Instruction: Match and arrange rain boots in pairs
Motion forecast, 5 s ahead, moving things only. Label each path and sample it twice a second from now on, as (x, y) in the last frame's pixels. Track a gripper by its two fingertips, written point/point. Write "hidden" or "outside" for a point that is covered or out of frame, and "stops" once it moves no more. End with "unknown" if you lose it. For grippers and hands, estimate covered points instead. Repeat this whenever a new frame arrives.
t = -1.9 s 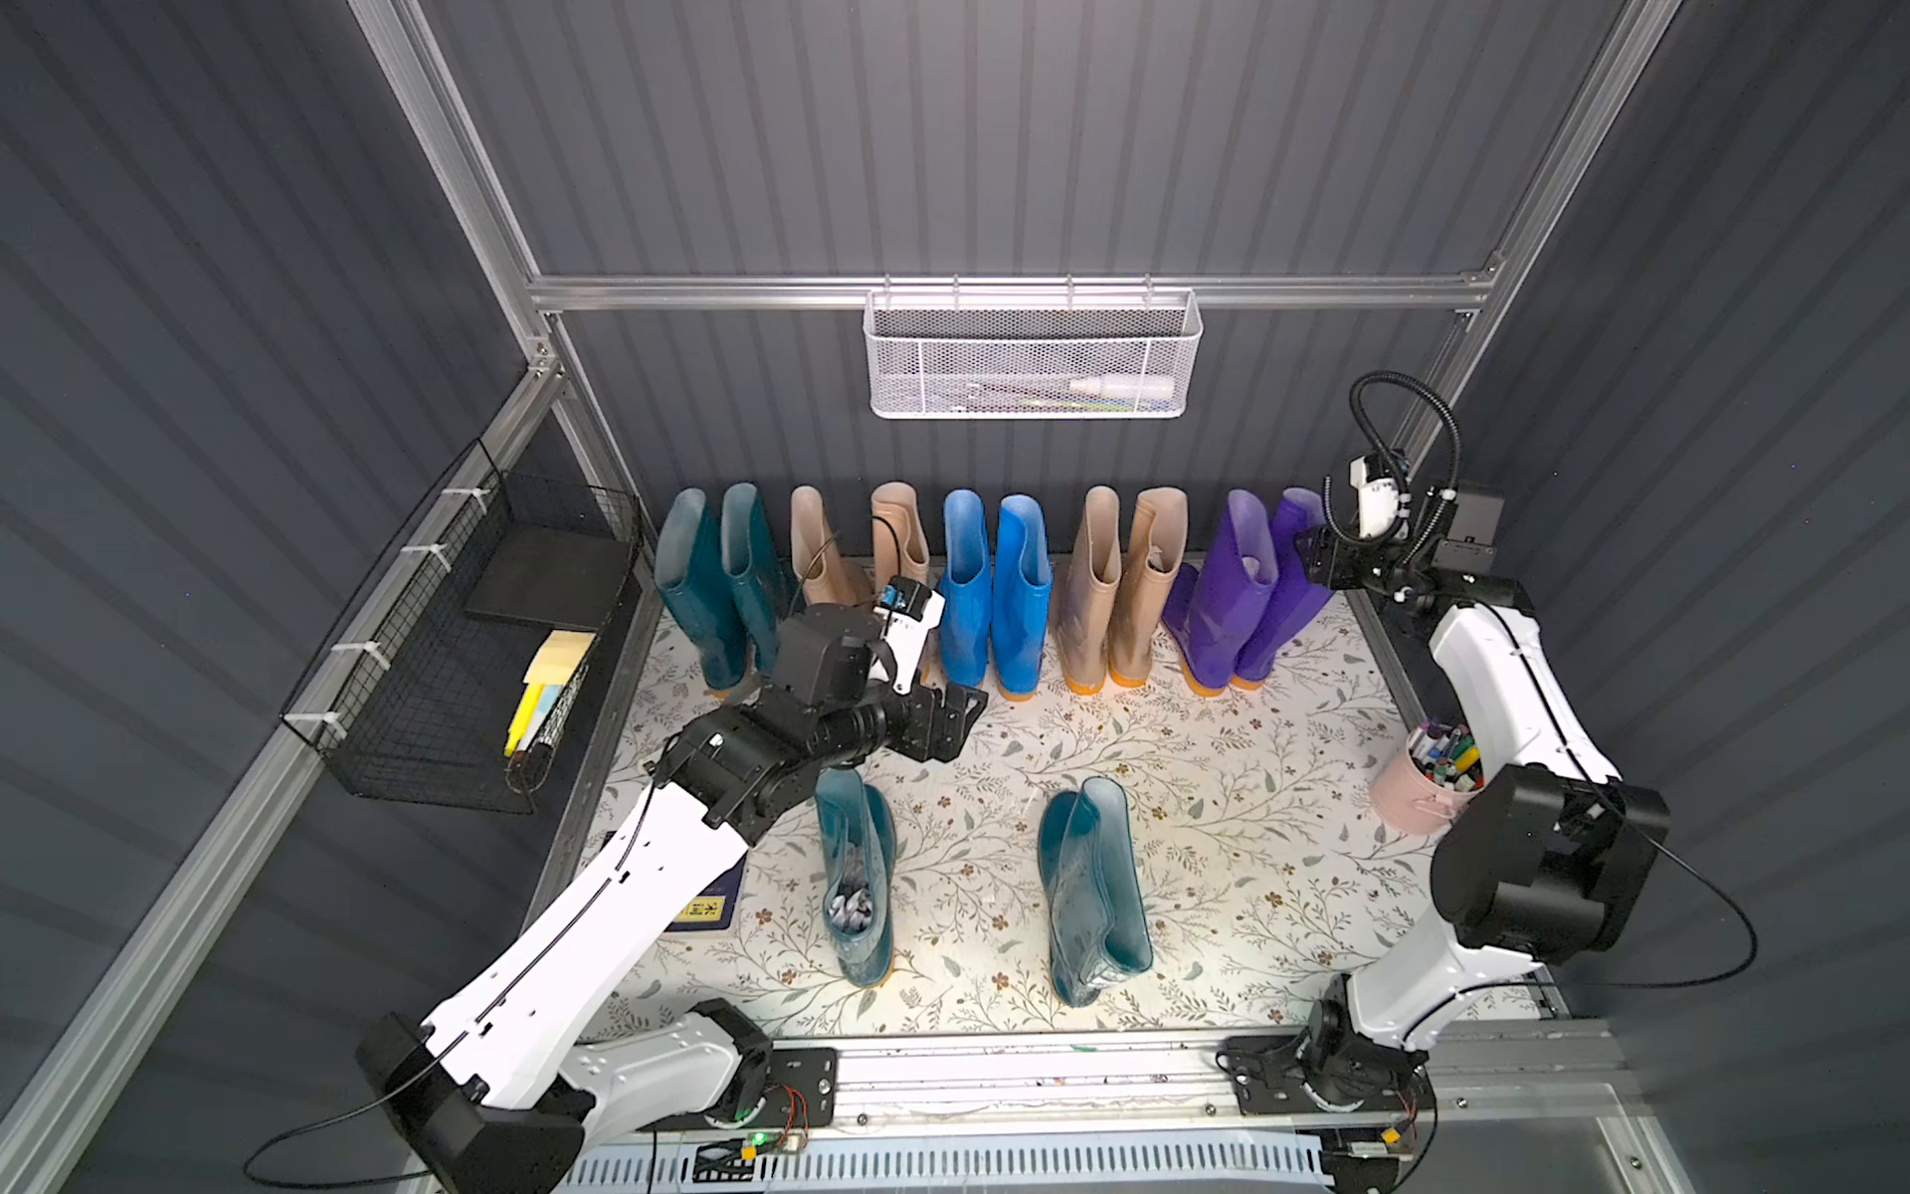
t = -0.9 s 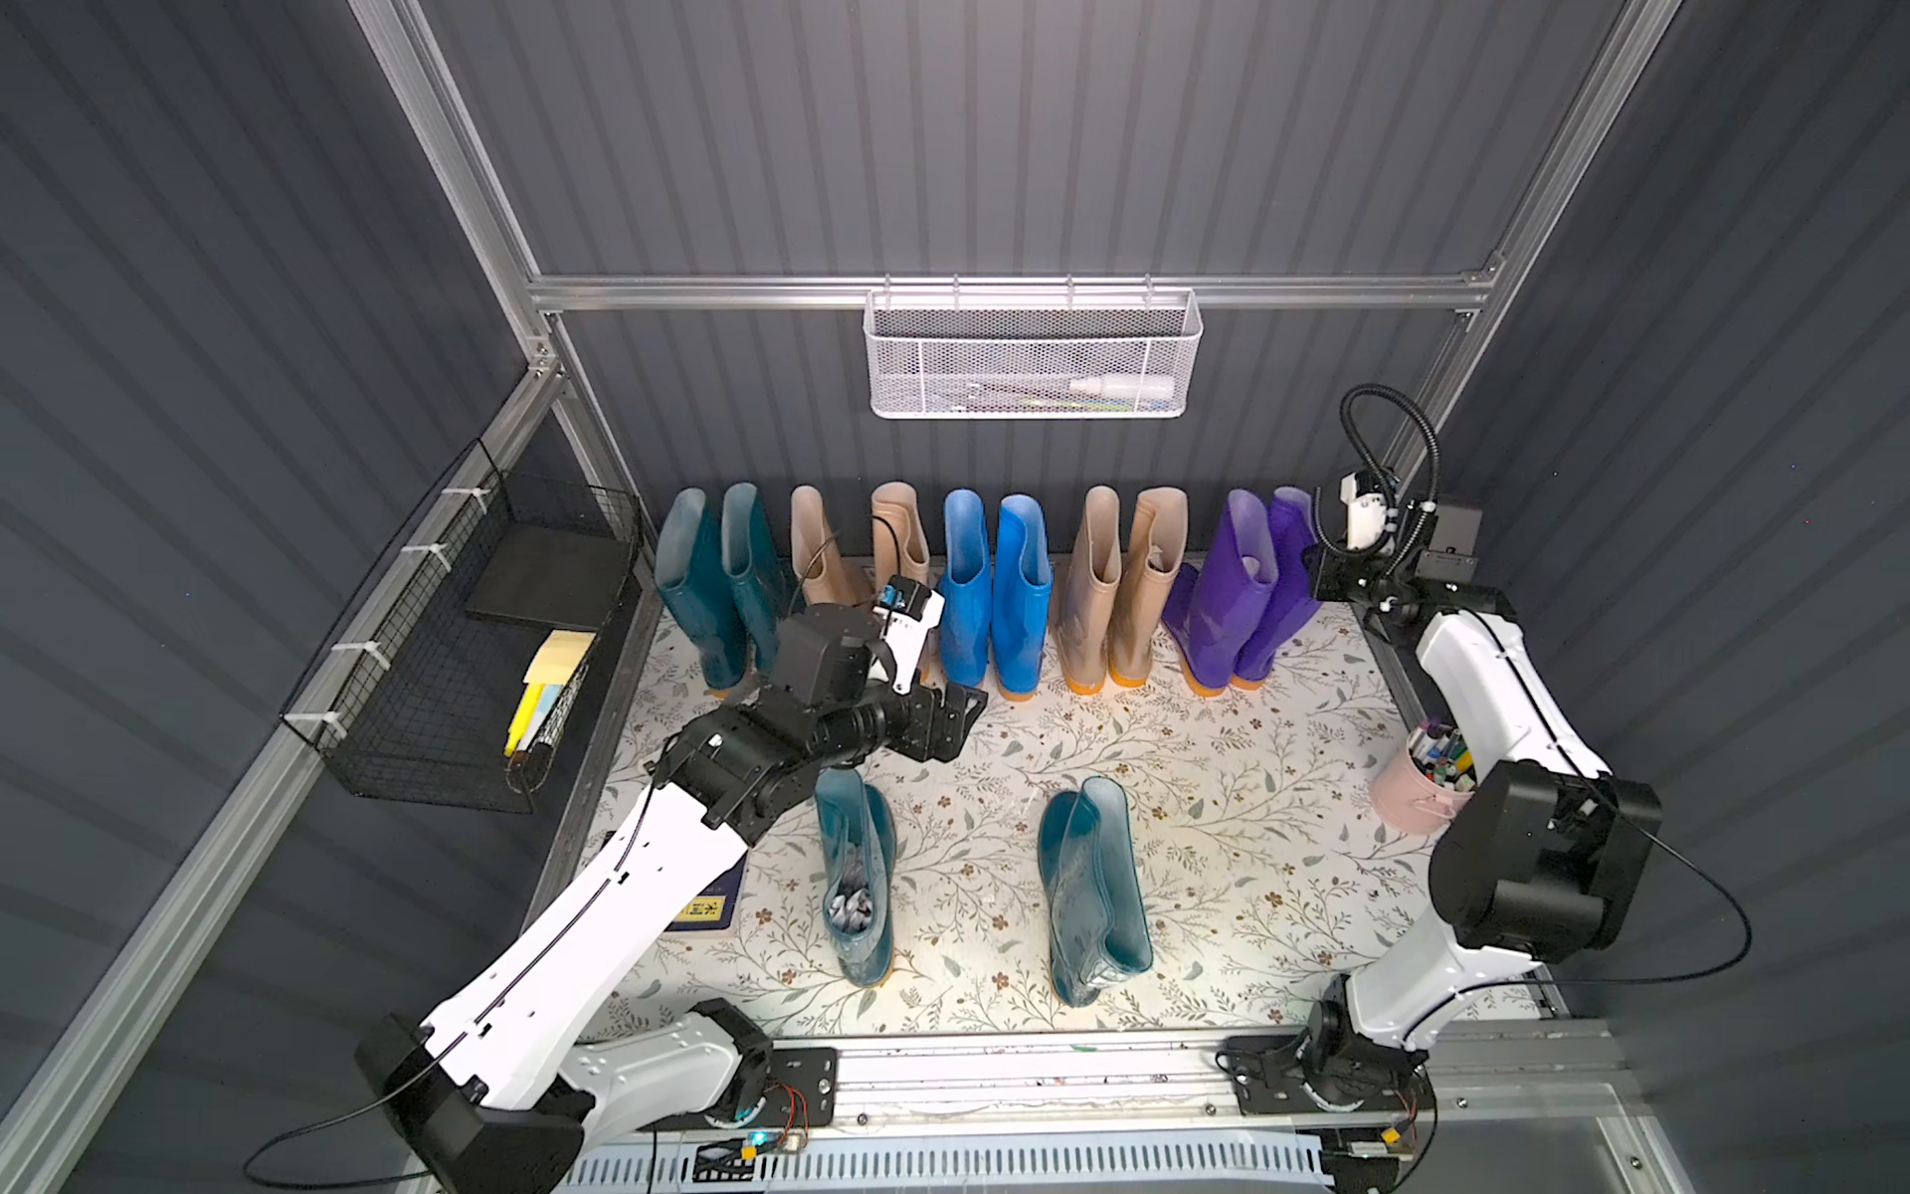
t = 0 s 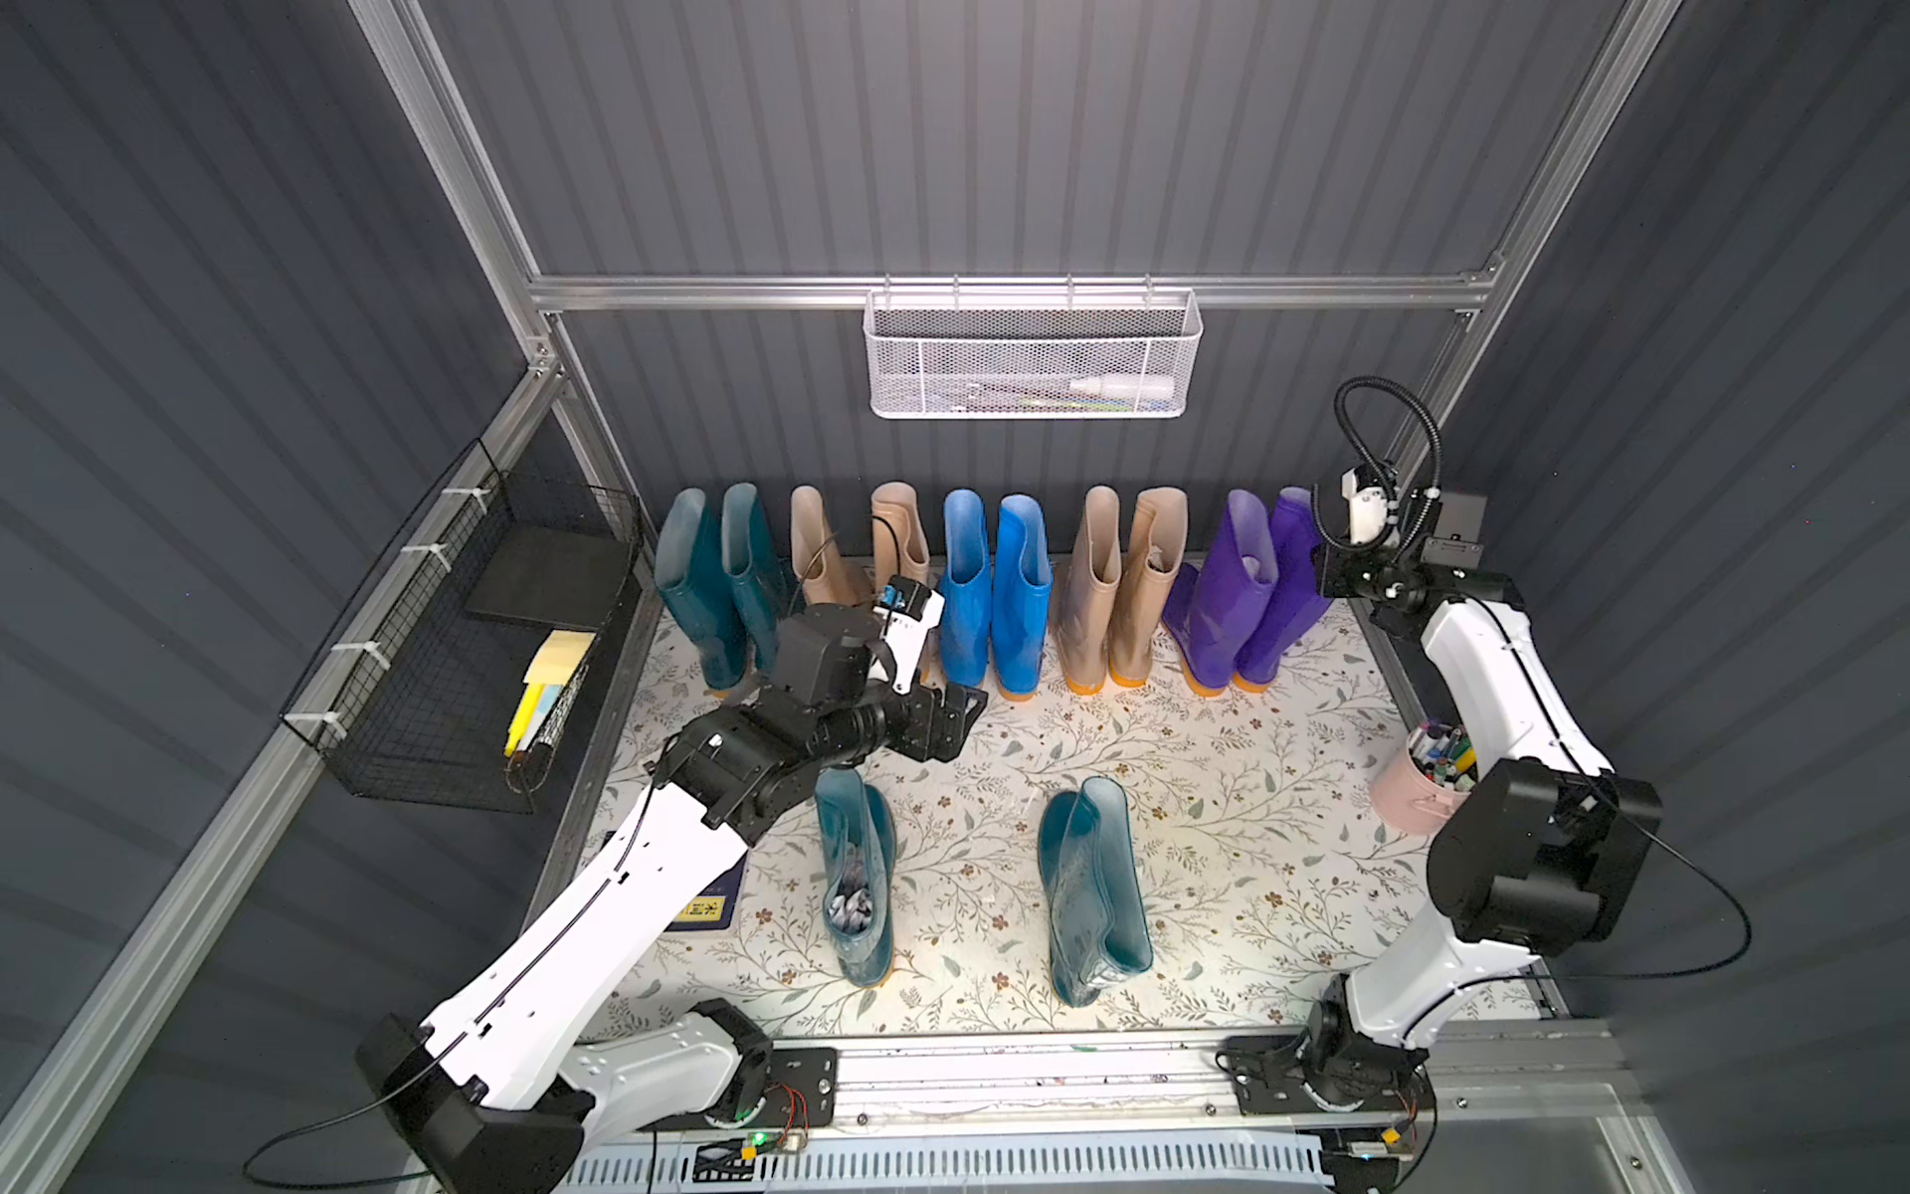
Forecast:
teal rain boot: (856, 875) (856, 875) (856, 875) (856, 875) (856, 875) (856, 875) (858, 875) (878, 867) (939, 813) (951, 789) (955, 785)
left gripper: (955, 755)/(985, 698) (958, 752)/(985, 696) (944, 749)/(971, 690) (904, 735)/(912, 662) (862, 812)/(866, 732) (877, 865)/(879, 789) (885, 871)/(886, 808) (879, 842)/(885, 812) (917, 782)/(920, 764) (947, 752)/(953, 737) (955, 746)/(961, 731)
right gripper: (1313, 549)/(1316, 573) (1307, 540)/(1313, 582) (1307, 537)/(1316, 588) (1235, 604)/(1249, 652) (1210, 673)/(1231, 723) (1188, 701)/(1212, 752) (1189, 701)/(1212, 752) (1195, 698)/(1215, 752) (1203, 698)/(1221, 752) stops

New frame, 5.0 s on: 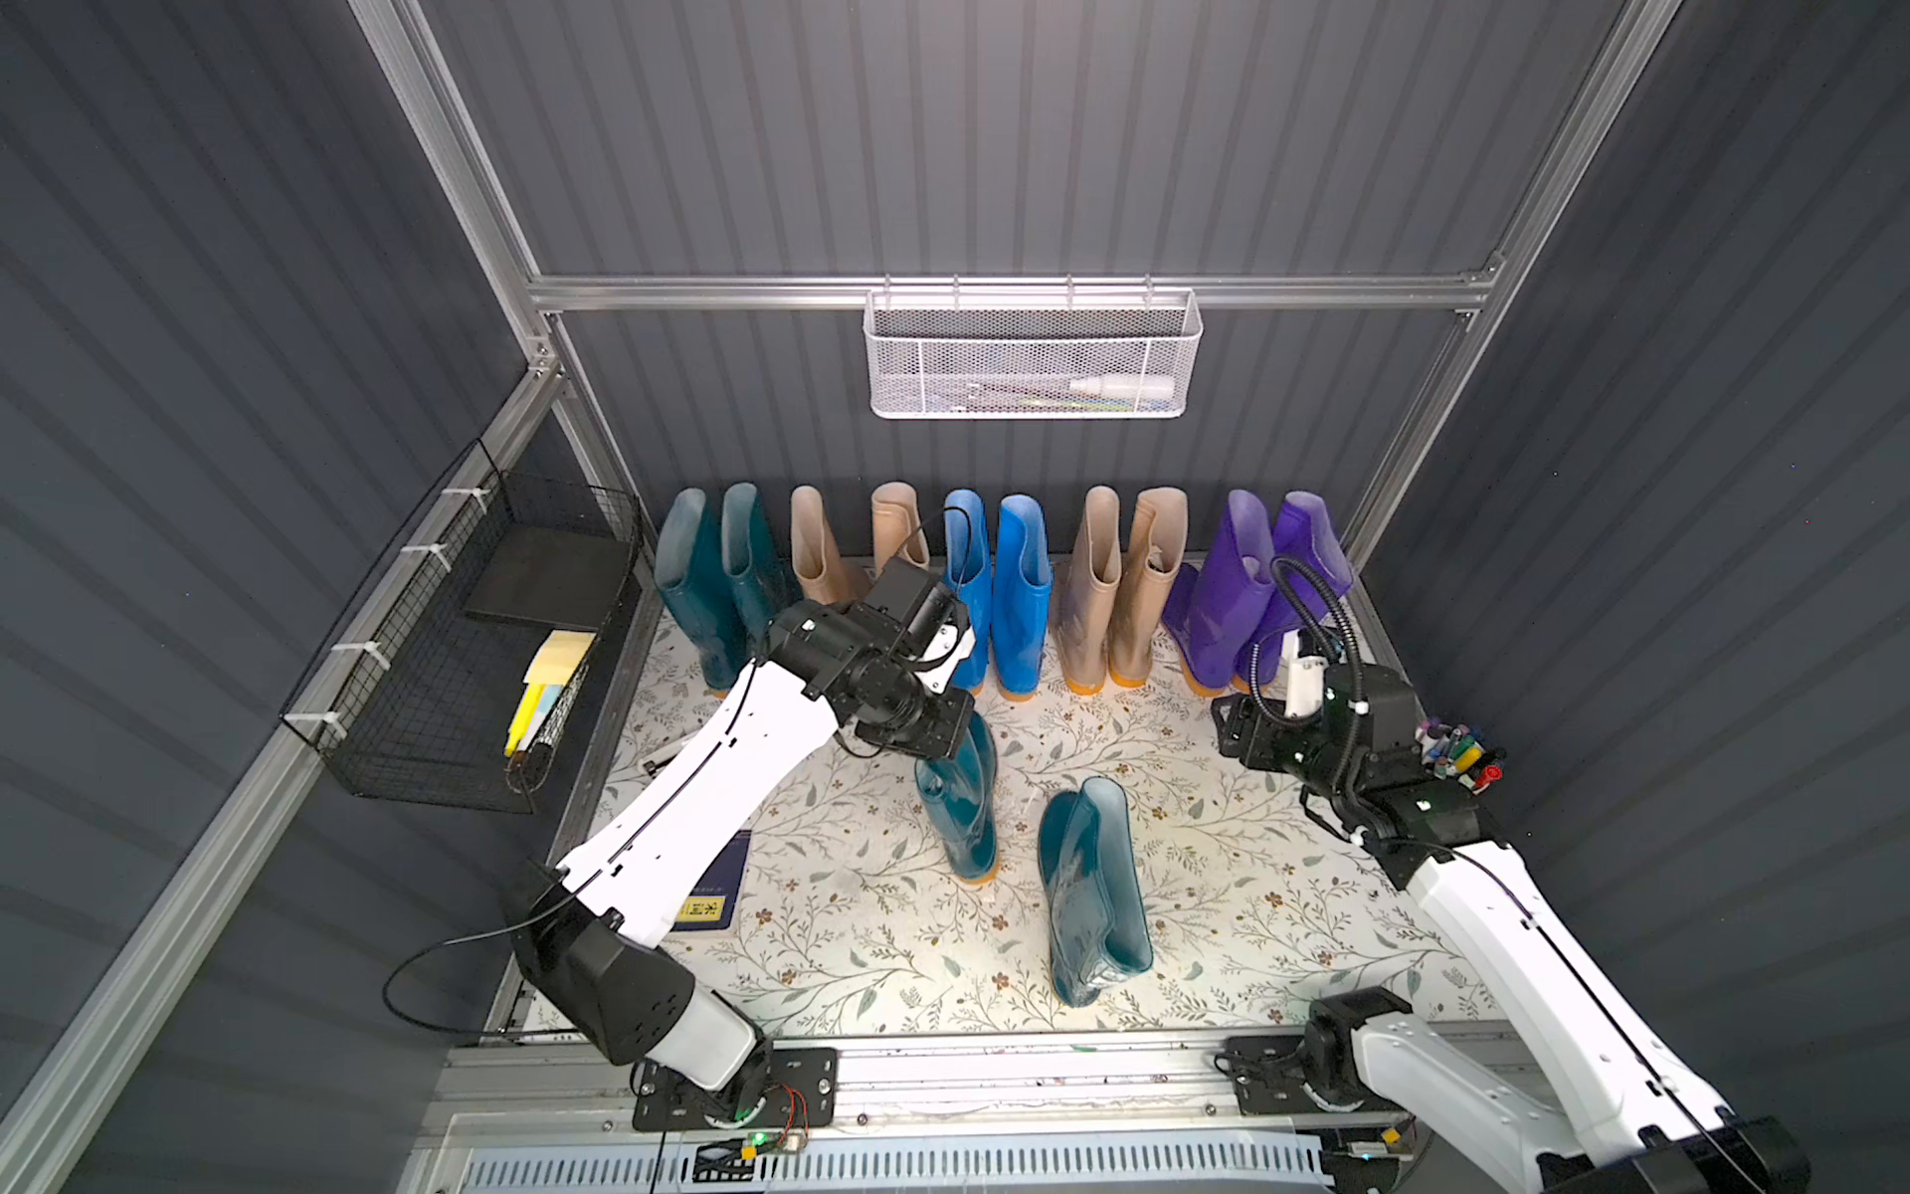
teal rain boot: (955, 785) (959, 784) (966, 779) (977, 779) (984, 775) stops
left gripper: (955, 746)/(961, 731) (958, 745)/(964, 730) (960, 742)/(966, 727) (968, 749)/(978, 729) (980, 747)/(995, 711) (992, 744)/(1011, 694) (1003, 730)/(1021, 669) (977, 723)/(995, 660) (956, 728)/(974, 662) (946, 739)/(966, 674) (940, 746)/(961, 682)
right gripper: (1212, 701)/(1227, 755) (1212, 701)/(1227, 755) (1212, 701)/(1227, 755) (1211, 702)/(1226, 756) (1209, 707)/(1225, 761) (1207, 712)/(1224, 765) (1201, 731)/(1230, 790) (1182, 768)/(1234, 835) (1131, 819)/(1184, 881) (1114, 822)/(1149, 883) (1089, 833)/(1115, 892)

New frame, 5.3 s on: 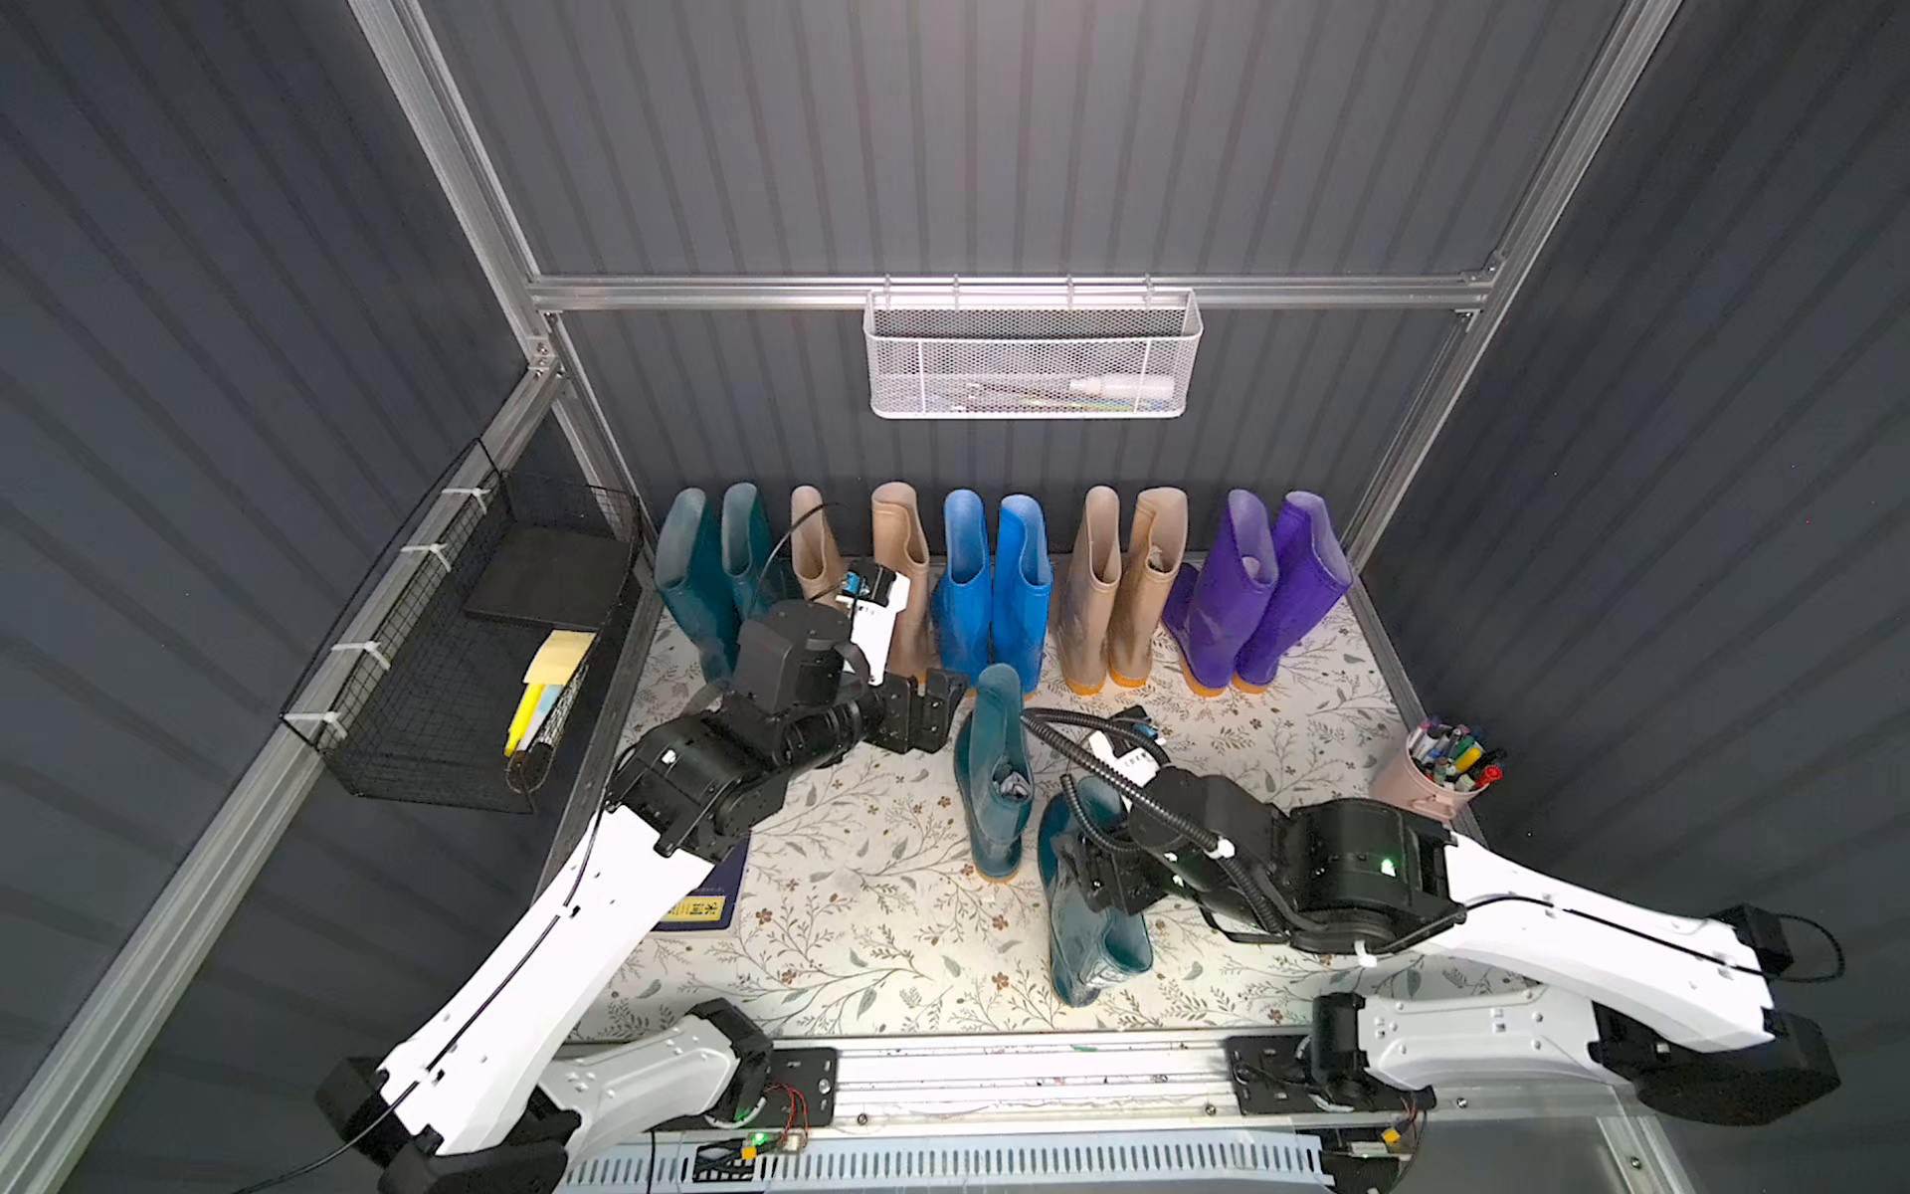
teal rain boot: (1092, 890) (1094, 890) (1101, 888) (1126, 851) (1117, 812) (1089, 782) (1065, 770) stops
right gripper: (1065, 848)/(1095, 904) (1092, 857)/(1113, 900) (1113, 862)/(1127, 894) (1135, 831)/(1147, 859) (1121, 784)/(1132, 811) (1089, 743)/(1098, 770) (1077, 731)/(1086, 758) (1080, 728)/(1089, 758) (1065, 710)/(1083, 755) (1050, 693)/(1077, 752) (1077, 675)/(1107, 740)

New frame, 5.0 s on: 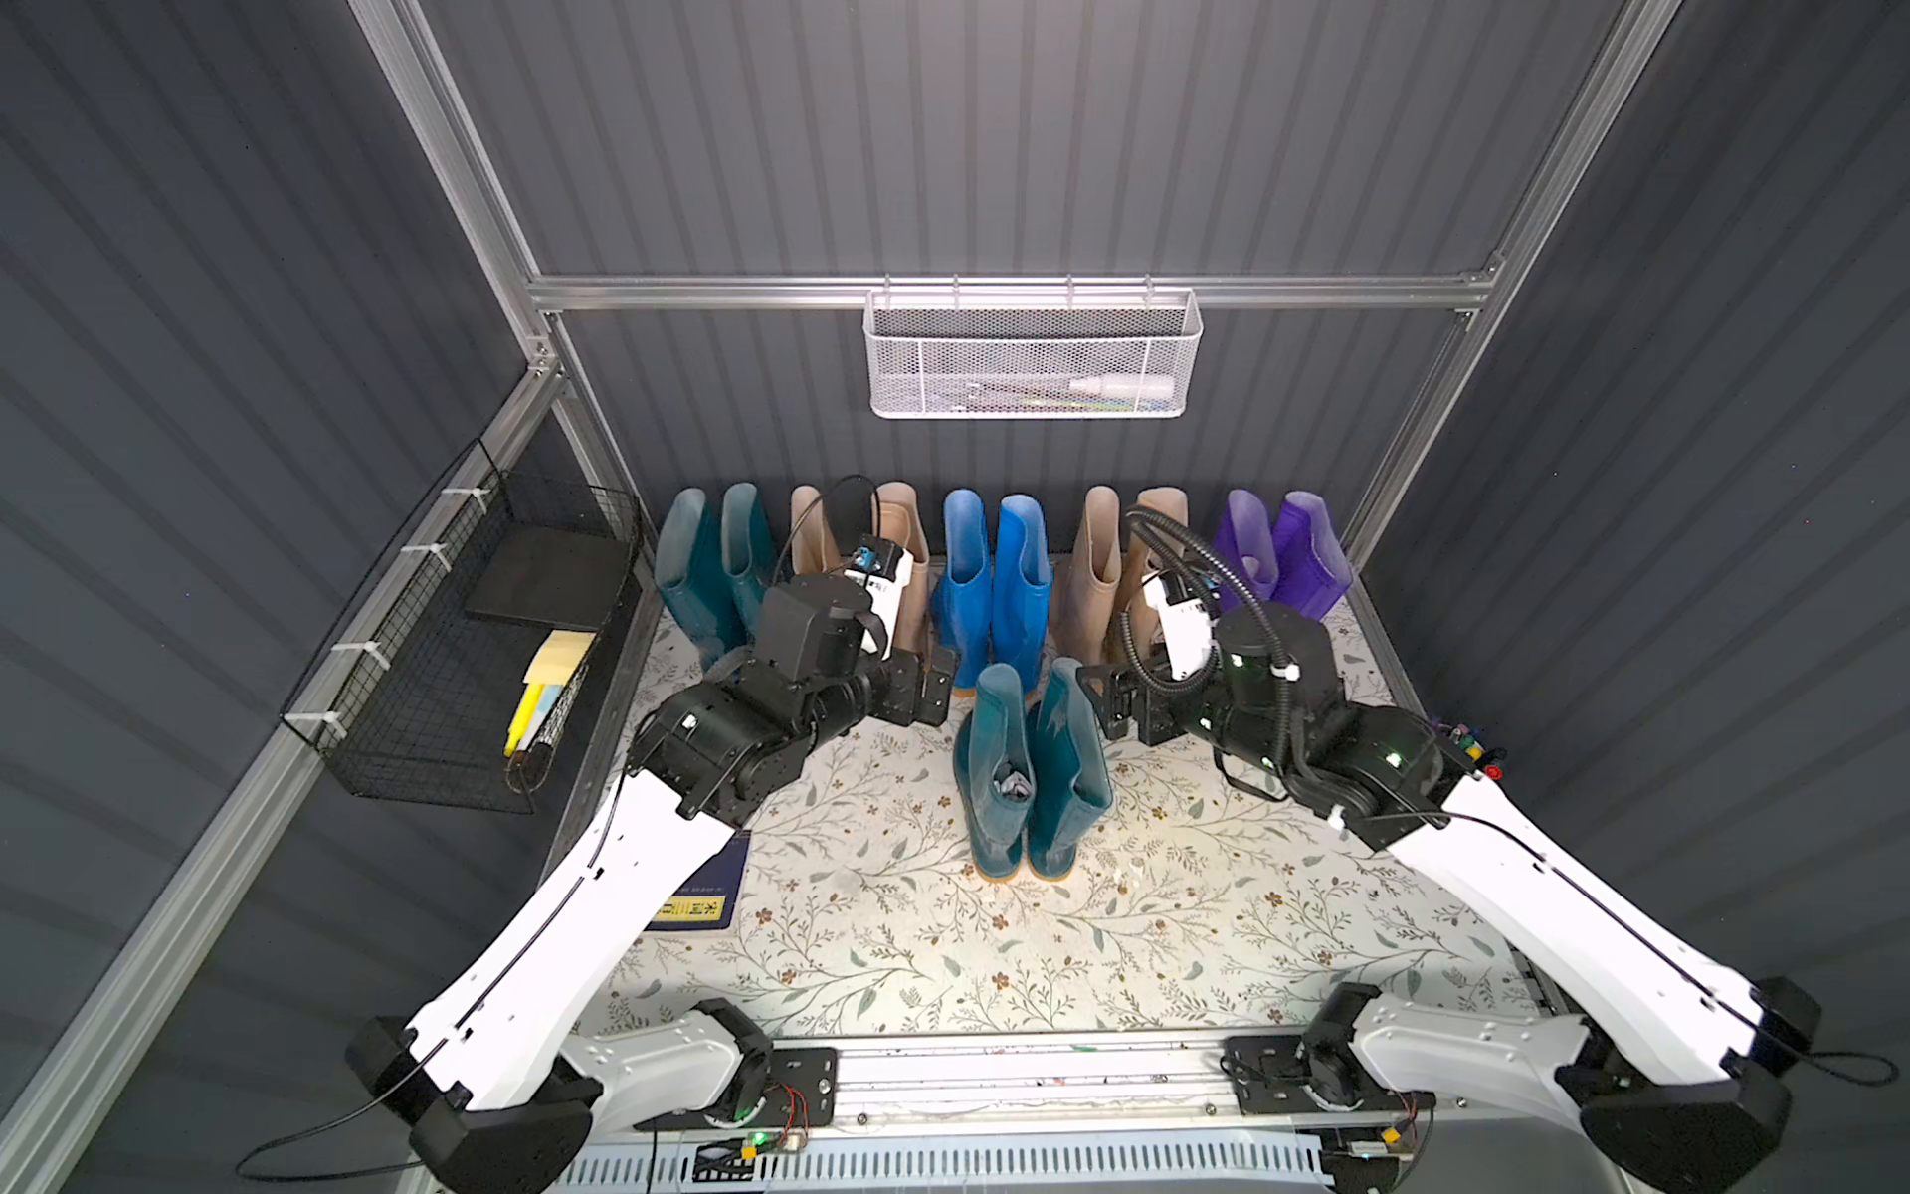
left gripper: (943, 722)/(955, 651) (934, 684)/(943, 615) (871, 709)/(845, 658) (839, 726)/(727, 726) (809, 730)/(719, 732) (804, 724)/(722, 727) (816, 730)/(734, 726) (823, 726)/(745, 719) stops
right gripper: (1077, 675)/(1107, 740) (1152, 681)/(1173, 746) (1255, 704)/(1248, 768) (1285, 725)/(1262, 781) (1282, 721)/(1260, 773) (1277, 716)/(1258, 768) (1267, 710)/(1251, 762) (1251, 707)/(1241, 758) (1216, 717)/(1217, 770) (1206, 715)/(1214, 768) (1200, 716)/(1212, 770)

